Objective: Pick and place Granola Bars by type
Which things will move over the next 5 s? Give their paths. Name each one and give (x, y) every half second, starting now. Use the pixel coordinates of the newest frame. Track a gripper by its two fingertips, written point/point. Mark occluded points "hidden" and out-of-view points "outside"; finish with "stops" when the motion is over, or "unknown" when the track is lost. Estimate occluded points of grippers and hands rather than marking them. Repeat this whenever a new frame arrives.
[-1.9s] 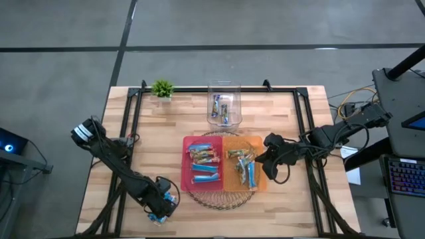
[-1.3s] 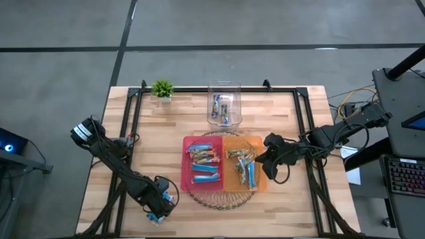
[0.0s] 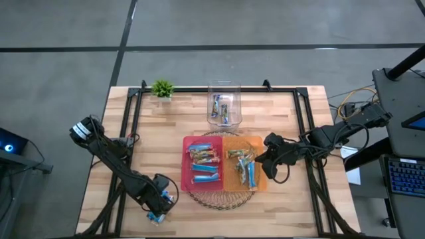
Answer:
blue granola bar: (158, 205) (158, 205) (158, 205) (158, 206) (157, 206) (164, 193) (170, 179) (180, 158) (193, 133) (206, 107) (214, 98)
robot's left gripper: (155, 197)/(162, 203) (155, 196)/(162, 202) (156, 195)/(163, 201) (154, 197)/(160, 202) (156, 200)/(159, 202) (156, 192)/(159, 194) (163, 180)/(166, 182) (186, 140)/(188, 142) (190, 109)/(192, 111) (204, 99)/(206, 100) (219, 89)/(221, 90)

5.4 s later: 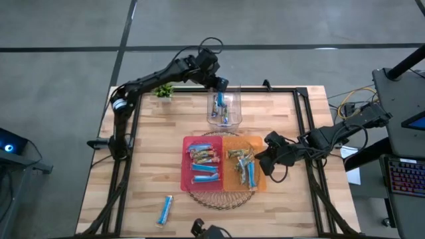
blue granola bar: (220, 94) (219, 100) (218, 106) (217, 108) (217, 108) (220, 111) stops
robot's left gripper: (220, 86)/(222, 87) (219, 94)/(221, 95) (217, 101)/(219, 101) (217, 102)/(219, 103) (217, 102)/(219, 103) (215, 102)/(221, 103) (216, 103)/(221, 104) (217, 104)/(218, 104) (216, 103)/(216, 103) (211, 110)/(211, 110) (203, 144)/(203, 144)

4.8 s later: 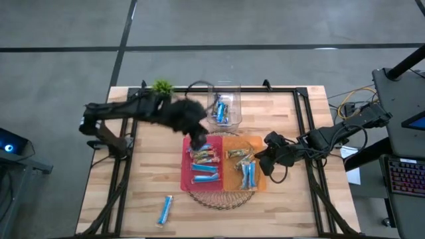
robot's left gripper: (207, 131)/(207, 131) (198, 157)/(198, 157) (184, 178)/(184, 178) (170, 208)/(170, 208) (164, 213)/(164, 213) (167, 211)/(167, 211) (166, 213)/(166, 213) (167, 210)/(167, 210) (164, 207)/(169, 209) (163, 207)/(172, 210) (163, 206)/(172, 208)

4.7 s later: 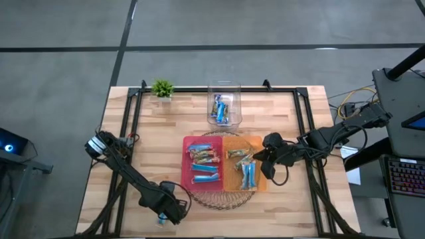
blue granola bar: (165, 211) (165, 211) (165, 211) (165, 211) (163, 209) (171, 199) (190, 181) (208, 163) (223, 155) (233, 155) (242, 156)
robot's left gripper: (162, 206)/(172, 208) (163, 206)/(172, 208) (164, 207)/(170, 208) (165, 208)/(168, 209) (164, 208)/(167, 208) (167, 198)/(169, 199) (190, 178)/(192, 179) (210, 158)/(212, 159) (227, 150)/(228, 151) (242, 154)/(243, 156) (246, 152)/(247, 152)
robot's right gripper: (253, 157)/(253, 157) (253, 157)/(253, 157) (253, 157)/(253, 157) (253, 157)/(253, 157) (253, 157)/(253, 157) (253, 157)/(253, 157) (257, 162)/(257, 162) (278, 154)/(278, 154) (283, 147)/(283, 147) stops

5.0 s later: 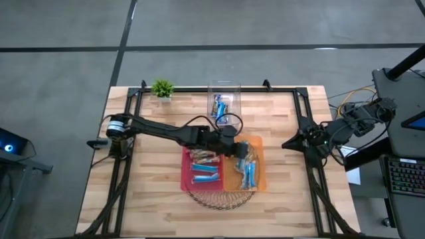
blue granola bar: (242, 156) (240, 158) (237, 159) (236, 159) (236, 158) (235, 154) (234, 152) stops
robot's left gripper: (246, 152)/(247, 152) (243, 153)/(245, 153) (237, 155)/(239, 155) (237, 155)/(239, 155) (237, 155)/(239, 156) (234, 155)/(239, 155) (235, 156)/(239, 156) (241, 156)/(241, 156) (238, 168)/(238, 168) (213, 145)/(213, 145) (187, 141)/(187, 141)
robot's right gripper: (282, 147)/(282, 147) (282, 147)/(282, 147) (282, 148)/(282, 148) (282, 148)/(282, 148) (282, 148)/(282, 148) (282, 148)/(282, 148) (282, 148)/(282, 148) (282, 148)/(282, 148) (281, 144)/(281, 144) (277, 135)/(277, 135) (276, 133)/(276, 133)

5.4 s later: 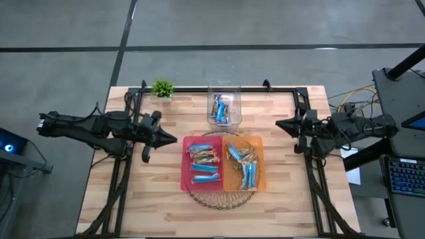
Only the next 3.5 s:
robot's left gripper: (178, 140)/(178, 140) (169, 143)/(169, 143) (163, 145)/(163, 146) (167, 149)/(167, 149) (169, 151)/(169, 152) stops
robot's right gripper: (275, 123)/(275, 123) (270, 135)/(270, 135) (274, 136)/(274, 136) (273, 138)/(273, 138) (272, 139)/(272, 139) stops

